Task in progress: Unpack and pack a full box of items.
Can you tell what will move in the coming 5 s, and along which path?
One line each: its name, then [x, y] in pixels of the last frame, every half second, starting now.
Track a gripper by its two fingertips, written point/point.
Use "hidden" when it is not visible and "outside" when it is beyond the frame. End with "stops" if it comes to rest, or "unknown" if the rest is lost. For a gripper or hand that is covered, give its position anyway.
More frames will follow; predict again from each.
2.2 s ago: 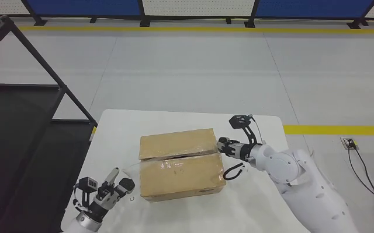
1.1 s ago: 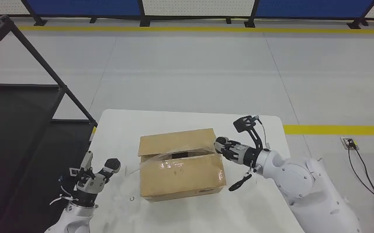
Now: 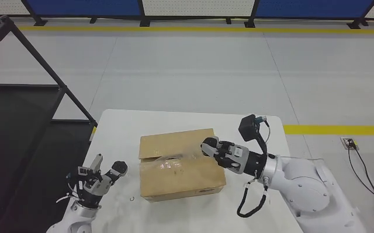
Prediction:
robot's left gripper: [124, 163]/[97, 155] [118, 169]/[116, 179] [134, 167]/[133, 169] [130, 165]/[130, 165] [124, 161]/[124, 161] [125, 163]/[125, 163] [124, 163]/[124, 163] [124, 163]/[124, 163] [119, 163]/[119, 163] [124, 166]/[124, 166] [123, 162]/[123, 162]
robot's right gripper: [201, 145]/[201, 145] [196, 137]/[196, 137] [198, 137]/[198, 137] [201, 138]/[201, 138] [210, 138]/[210, 138] [214, 140]/[214, 140] [215, 139]/[215, 138] [214, 141]/[214, 141] [215, 140]/[215, 140] [215, 144]/[215, 143] [215, 144]/[215, 143]

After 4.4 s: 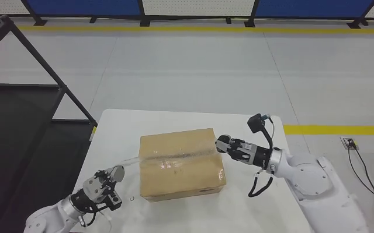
clear packing tape strip: [170, 154] [169, 153] [169, 154] [171, 155] [172, 156] [170, 159] [168, 163] [171, 164] [172, 165] [172, 162] [172, 158]
robot's left gripper: [124, 167]/[124, 166] [124, 162]/[123, 162] [123, 167]/[123, 167] [126, 168]/[126, 168] [130, 171]/[123, 163] [124, 174]/[114, 162] [116, 170]/[106, 159] [123, 185]/[114, 173] [131, 181]/[127, 177] [124, 170]/[124, 170] [125, 161]/[125, 161]

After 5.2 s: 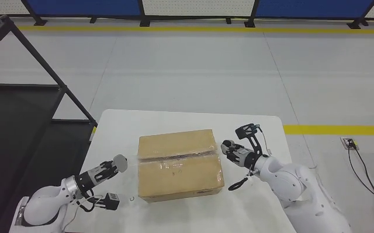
robot's left gripper: [128, 159]/[128, 159] [129, 158]/[129, 158] [130, 158]/[130, 158] [131, 158]/[129, 158] [131, 159]/[130, 159] [130, 161]/[125, 158] [99, 157]/[91, 145] [99, 152]/[57, 131] [98, 151]/[52, 130] [89, 148]/[57, 135] [84, 146]/[52, 136]
robot's right gripper: [220, 145]/[221, 145] [221, 146]/[221, 146] [221, 147]/[221, 147] [220, 147]/[221, 147] [214, 149]/[231, 145] [219, 146]/[238, 141] [218, 143]/[242, 134] [211, 138]/[233, 126] [199, 149]/[218, 140] [200, 146]/[213, 146] [196, 150]/[210, 151]

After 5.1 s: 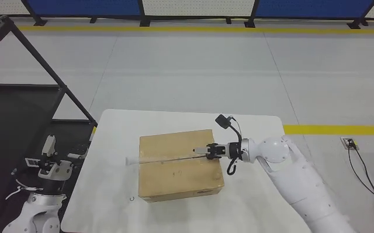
robot's left gripper: [83, 146]/[49, 136] [86, 149]/[51, 141] [93, 150]/[54, 142] [95, 152]/[58, 143] [96, 157]/[63, 149] [93, 162]/[61, 157] [110, 157]/[77, 151] [132, 159]/[106, 147] [134, 156]/[111, 143] [130, 155]/[107, 143] [135, 160]/[117, 146]
robot's right gripper: [194, 150]/[207, 151] [173, 153]/[189, 154] [166, 153]/[182, 155] [155, 157]/[173, 159] [133, 163]/[154, 161] [116, 169]/[140, 164] [123, 160]/[143, 155] [156, 152]/[168, 150] [175, 146]/[182, 142] [172, 148]/[178, 144] [180, 152]/[185, 148]

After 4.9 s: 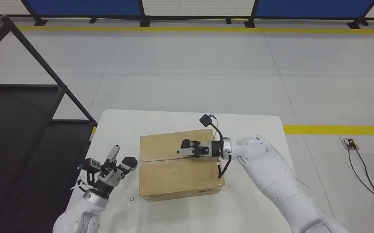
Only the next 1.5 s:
robot's left gripper: [134, 159]/[115, 146] [134, 160]/[119, 145] [139, 160]/[126, 144] [142, 161]/[130, 145]
robot's right gripper: [179, 152]/[182, 146] [194, 146]/[197, 145] [218, 143]/[219, 145] [222, 144]/[224, 148]

